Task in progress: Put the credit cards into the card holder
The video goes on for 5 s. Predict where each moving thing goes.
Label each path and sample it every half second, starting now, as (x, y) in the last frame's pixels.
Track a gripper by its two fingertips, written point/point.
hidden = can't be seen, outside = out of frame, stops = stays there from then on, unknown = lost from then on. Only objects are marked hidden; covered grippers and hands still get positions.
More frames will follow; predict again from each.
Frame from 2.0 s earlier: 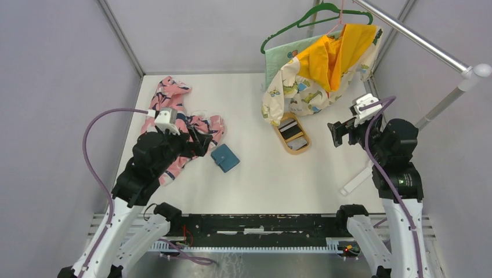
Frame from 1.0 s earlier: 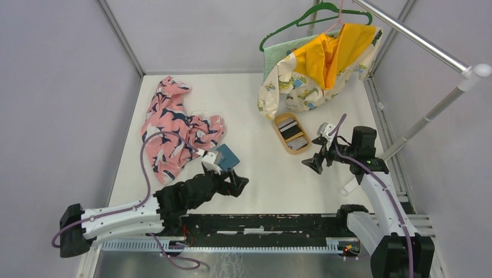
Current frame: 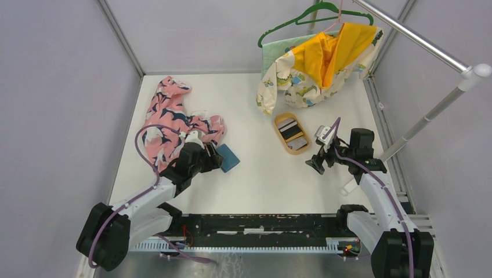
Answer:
blue card holder: (225, 158) (225, 158) (225, 158) (233, 159) (240, 158) (241, 158) (241, 159) (242, 159) (244, 159) hidden hidden
robot's left gripper: (210, 160)/(222, 157) (208, 154)/(219, 153) (212, 151)/(219, 150) (221, 159)/(221, 159) (239, 171)/(239, 171) (246, 173)/(248, 173) (232, 151)/(239, 151) (236, 159)/(242, 160) (242, 159)/(247, 159) (245, 161)/(249, 161) (258, 173)/(260, 174)
robot's right gripper: (306, 161)/(316, 143) (305, 162)/(315, 143) (305, 162)/(315, 143) (305, 162)/(314, 144) (299, 168)/(307, 149) (291, 180)/(294, 160) (292, 179)/(295, 159) (293, 178)/(296, 158) (293, 178)/(297, 158) (293, 178)/(296, 158) (288, 180)/(292, 161)

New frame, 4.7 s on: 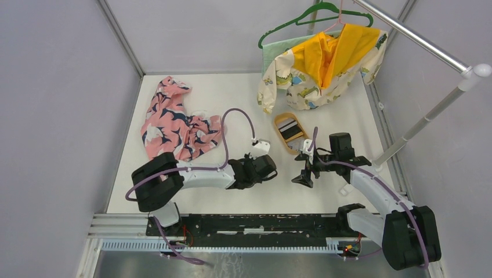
blue card holder: hidden hidden (281, 180) (281, 176) (280, 175) (281, 185) (282, 194) (283, 196) (283, 197) (283, 195) (282, 187)
robot's left gripper: (253, 170)/(256, 170) (270, 175)/(271, 176) (278, 177)/(279, 177) (274, 180)/(274, 180) (266, 176)/(276, 183) (249, 176)/(264, 190) (261, 186)/(269, 198) (272, 196)/(274, 201) (273, 200)/(273, 200) (274, 200)/(274, 200) (270, 195)/(270, 195)
robot's right gripper: (292, 180)/(294, 160) (285, 179)/(291, 164) (283, 176)/(286, 170) (286, 171)/(286, 171) (286, 169)/(286, 169) (288, 181)/(287, 180) (289, 189)/(289, 188) (290, 190)/(290, 189) (290, 192)/(289, 190) (290, 192)/(289, 190) (293, 191)/(287, 167)

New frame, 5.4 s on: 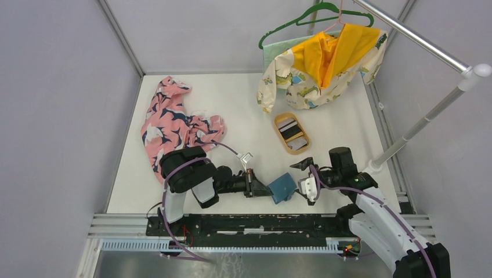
blue card holder: (282, 187) (282, 187) (282, 186) (282, 185) (282, 185) (282, 186) (282, 188) (280, 188) (270, 184) (268, 176) (271, 174)
robot's left gripper: (273, 193)/(273, 193) (274, 191)/(274, 191) (274, 191)/(274, 191) (274, 191)/(274, 191) (274, 193)/(275, 192) (265, 187)/(271, 191) (255, 172)/(270, 188) (270, 174)/(281, 187) (262, 173)/(262, 173) (258, 168)/(258, 168) (260, 167)/(260, 167)
robot's right gripper: (294, 189)/(290, 167) (295, 192)/(290, 172) (292, 187)/(288, 168) (291, 174)/(290, 168) (290, 171)/(290, 171) (288, 171)/(288, 171) (288, 174)/(288, 174) (288, 175)/(288, 175) (287, 181)/(286, 166) (282, 183)/(282, 180) (279, 188)/(279, 188)

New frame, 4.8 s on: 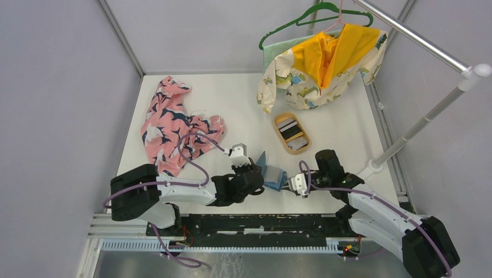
blue card holder: (271, 174) (271, 174) (273, 176) (277, 177) (281, 182) (284, 186) (283, 185) (279, 182) (273, 175) (274, 172) (273, 171)
robot's left gripper: (260, 167)/(260, 167) (261, 167)/(261, 167) (264, 168)/(264, 168) (270, 170)/(270, 170) (273, 175)/(277, 175) (269, 180)/(281, 182) (270, 181)/(279, 184) (273, 179)/(273, 179) (259, 175)/(259, 175) stops
robot's right gripper: (280, 188)/(280, 187) (279, 187)/(279, 187) (279, 185)/(279, 185) (280, 183)/(279, 178) (280, 180)/(280, 174) (280, 181)/(280, 174) (280, 180)/(280, 176) (282, 181)/(282, 176) (287, 180)/(287, 176) (294, 175)/(295, 167) (295, 173)/(296, 160)

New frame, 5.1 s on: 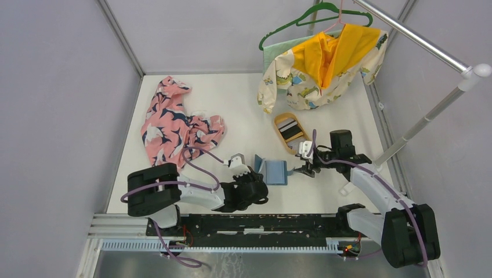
blue card holder: (272, 171) (283, 178) (286, 179) (284, 179) stops
oval wooden tray: (291, 134) (291, 134) (291, 134) (291, 134) (291, 134) (291, 134) (290, 135) (282, 139) (281, 145) stops
silver credit card with black stripe: (288, 126) (288, 126) (288, 126) (288, 126) (287, 126) (287, 127) hidden (274, 136) (272, 143) stops
robot's left gripper: (261, 174)/(261, 174) (274, 182)/(274, 182) (272, 186)/(278, 183) (270, 177)/(272, 176) (271, 178)/(271, 178) (271, 178)/(271, 178) (271, 179)/(271, 179) (270, 179)/(270, 179) (268, 181)/(268, 181) stops
robot's right gripper: (294, 170)/(295, 156) (282, 178)/(283, 170) (285, 180)/(285, 174) (285, 180)/(285, 174) (289, 163)/(292, 149) (284, 144)/(291, 133) (282, 143)/(286, 138) (284, 149)/(284, 149) (286, 161)/(287, 155) (276, 150)/(282, 138) (277, 148)/(286, 145)

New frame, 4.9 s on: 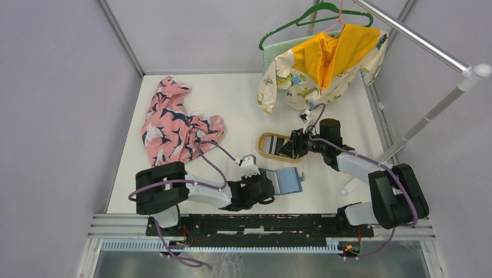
silver credit card with black stripe: (273, 145) (273, 145) (273, 145) (273, 145) (273, 145) (273, 145) (273, 145) (275, 145) (280, 142) (286, 139) (287, 139)
robot's left gripper: (267, 182)/(270, 181) (257, 181)/(265, 179) (250, 175)/(262, 173) (246, 154)/(260, 153) (254, 149)/(261, 149) (258, 150)/(263, 150) (250, 151)/(255, 151) (245, 158)/(250, 158) (245, 161)/(249, 162) (247, 164)/(252, 165) (248, 162)/(256, 165)
robot's right gripper: (278, 150)/(286, 146) (271, 145)/(280, 144) (270, 142)/(278, 143) (268, 141)/(275, 143) (264, 141)/(270, 144) (263, 140)/(269, 143) (268, 139)/(273, 141) (275, 138)/(278, 140) (280, 139)/(280, 139) (290, 134)/(290, 134) (292, 134)/(292, 134)

